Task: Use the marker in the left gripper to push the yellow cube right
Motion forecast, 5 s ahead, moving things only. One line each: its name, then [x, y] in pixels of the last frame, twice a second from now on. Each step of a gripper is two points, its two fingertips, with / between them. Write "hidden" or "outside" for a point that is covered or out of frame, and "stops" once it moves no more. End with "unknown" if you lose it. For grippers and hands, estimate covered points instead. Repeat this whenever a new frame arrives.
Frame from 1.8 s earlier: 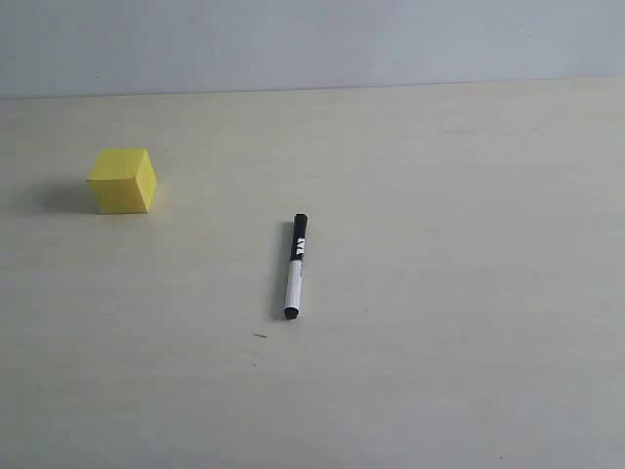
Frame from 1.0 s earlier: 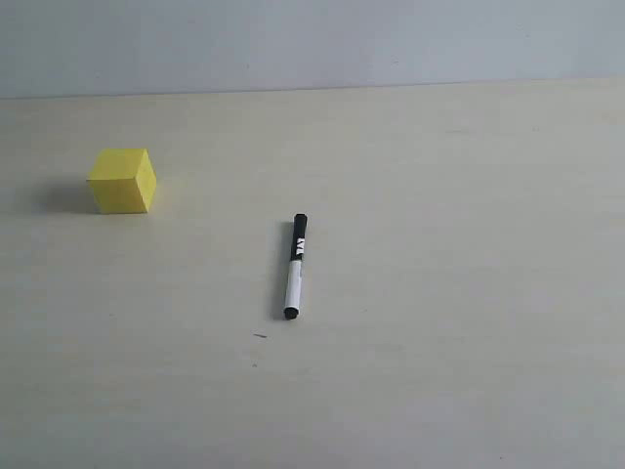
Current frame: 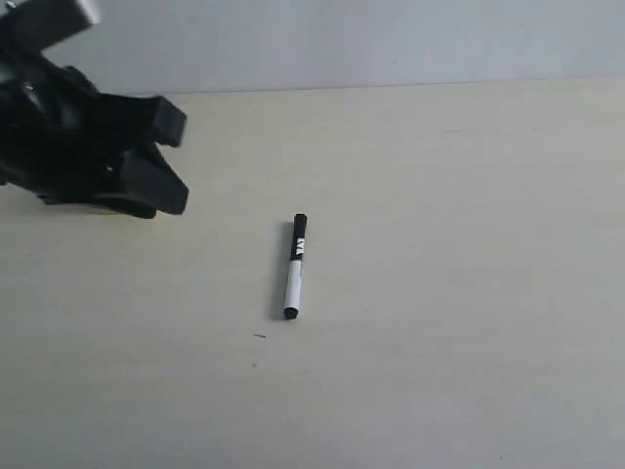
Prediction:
black and white marker: [296, 266] [296, 266] [296, 266] [296, 266] [296, 266] [297, 266] [319, 221] [365, 116] [342, 102] [217, 69] [98, 55]
robot's left gripper: [147, 206]/[178, 202] [262, 268]/[294, 266] [281, 265]/[330, 266] [274, 278]/[319, 282] [273, 290]/[317, 295] [275, 290]/[317, 294] [294, 285]/[312, 288] [336, 142]/[352, 151] [326, 134]/[337, 148] [208, 67]/[213, 81] [50, 48]/[49, 64]

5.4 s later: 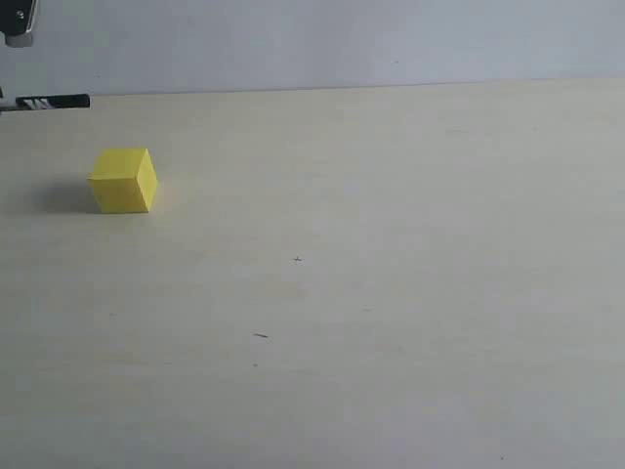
yellow cube: [123, 181] [123, 181] [123, 181] [166, 181] [181, 181] [210, 181] [223, 182] [255, 183] [267, 182] [292, 180] [303, 181]
black and white marker: [25, 104] [6, 143] [21, 175] [75, 174] [66, 176] [118, 176] [88, 178] [140, 175] [181, 171] [197, 172] [213, 178]
robot's left gripper: outside outside outside [68, 170]/[61, 182] [28, 177]/[22, 189] [109, 173]/[103, 184] [78, 179]/[72, 190] [98, 177]/[93, 188] [161, 171]/[157, 183] [149, 164]/[145, 176] [202, 177]/[196, 188]

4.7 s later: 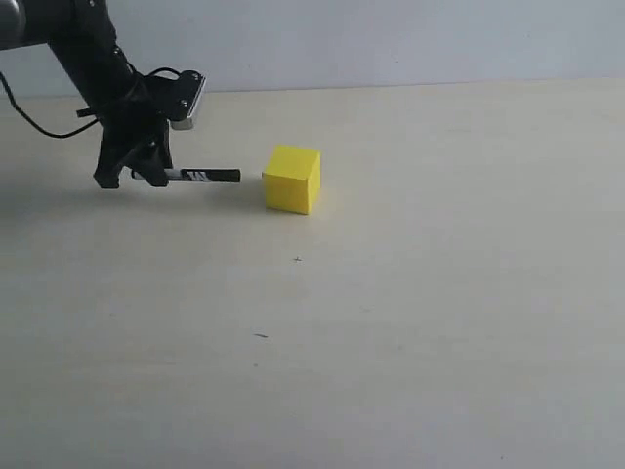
yellow cube: [292, 180] [310, 182] [315, 181] [330, 180] [339, 180] [367, 180] [397, 181] [405, 181] [409, 182] [424, 184] [425, 184]
black and white marker: [186, 175] [231, 181] [237, 178] [236, 182] [249, 179] [260, 178] [313, 174] [329, 173] [333, 173] [301, 181] [274, 169]
robot's left gripper: [165, 175]/[159, 186] [211, 178]/[205, 189] [183, 179]/[179, 190] [232, 182]/[228, 193] [212, 176]/[208, 188] [237, 179]/[234, 191] [284, 170]/[283, 183] [270, 167]/[269, 180] [304, 170]/[303, 184] [277, 179]/[275, 192] [249, 167]/[250, 181]

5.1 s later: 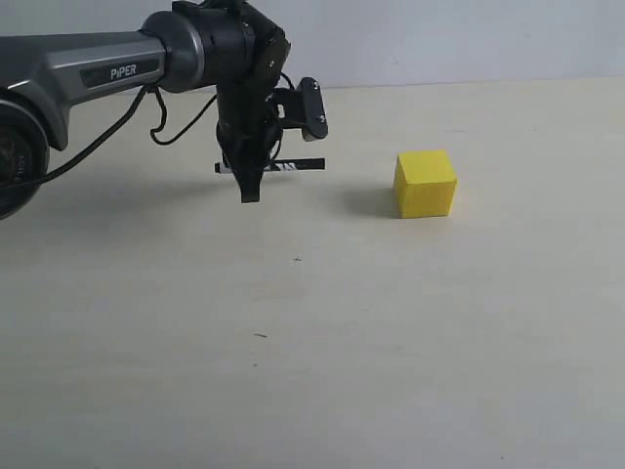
yellow cube: [425, 184] [425, 184] [425, 184] [425, 184] [425, 184] [429, 184] [436, 184] [453, 186] [468, 186] stops
black and white marker: [270, 166] [290, 158] [316, 159] [338, 173] hidden hidden hidden hidden hidden hidden [381, 187]
robot's left gripper: [244, 163]/[245, 176] [274, 151]/[275, 165] [276, 139]/[278, 156] [305, 160]/[304, 176] [312, 160]/[312, 176] [309, 181]/[309, 197] [331, 171]/[331, 187] [307, 174]/[308, 190] [369, 162]/[371, 178] [346, 175]/[348, 192] [347, 186]/[351, 201]

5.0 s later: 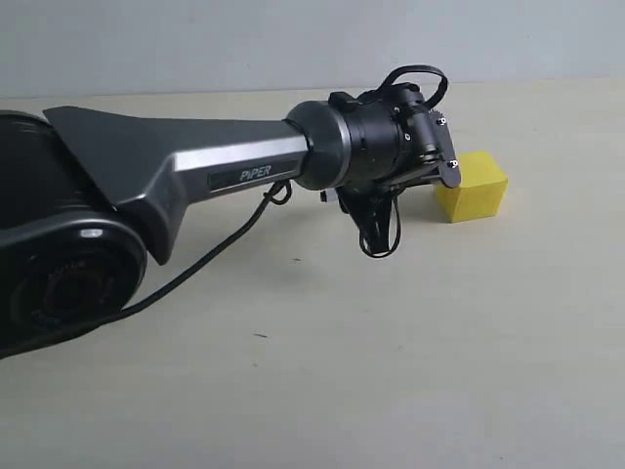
yellow cube: [471, 186] [483, 185] [483, 185] [496, 185] [496, 185] [502, 184] stops
black and white marker: [381, 187] hidden [389, 180] [414, 182] [393, 186] [415, 186] [407, 196] [405, 173] hidden hidden hidden
robot's left gripper: [347, 186]/[351, 201] [366, 169]/[370, 185] [356, 174]/[358, 190] [385, 177]/[387, 193] [360, 182]/[364, 198] [389, 178]/[394, 193] [366, 190]/[370, 206] [381, 177]/[387, 192] [371, 154]/[372, 170] [381, 169]/[382, 185] [380, 175]/[382, 191]

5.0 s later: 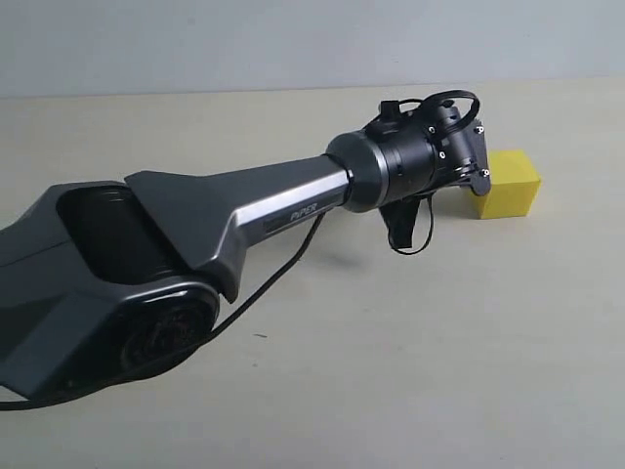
yellow cube: [503, 184] [510, 184] [520, 184] [520, 184] [520, 184] [527, 185] [533, 187] stops
black and white marker: hidden hidden hidden [403, 192] [417, 190] [438, 190] [432, 191] [437, 184] [447, 171] [402, 147] [356, 123]
robot's left gripper: [380, 175]/[382, 191] [403, 167]/[404, 183] [365, 164]/[368, 180] [366, 172]/[368, 187] [389, 190]/[391, 205] [406, 182]/[408, 197] [380, 191]/[383, 206] [409, 183]/[415, 198] [425, 173]/[431, 188] [351, 180]/[358, 194] [331, 145]/[345, 153]

